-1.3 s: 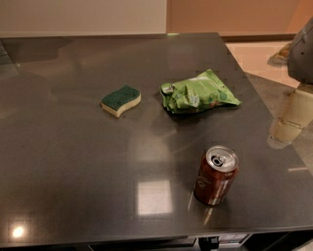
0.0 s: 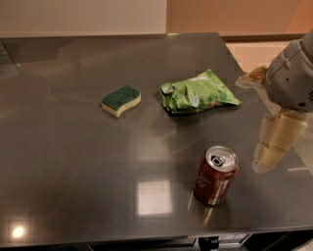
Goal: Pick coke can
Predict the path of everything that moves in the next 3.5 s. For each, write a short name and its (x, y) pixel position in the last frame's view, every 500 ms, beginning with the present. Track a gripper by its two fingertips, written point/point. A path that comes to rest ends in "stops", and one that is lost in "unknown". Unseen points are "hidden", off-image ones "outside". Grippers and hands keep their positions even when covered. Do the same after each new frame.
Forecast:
red coke can: (216, 175) (216, 175) (216, 175) (216, 175) (213, 172) (211, 161) (211, 138) (211, 115)
robot gripper: (236, 83)/(257, 171) (218, 97)/(248, 187) (205, 108)/(243, 201) (198, 124)/(233, 203) (195, 137)/(222, 194) (196, 138)/(213, 175) (197, 114)/(212, 150) (198, 90)/(212, 125)

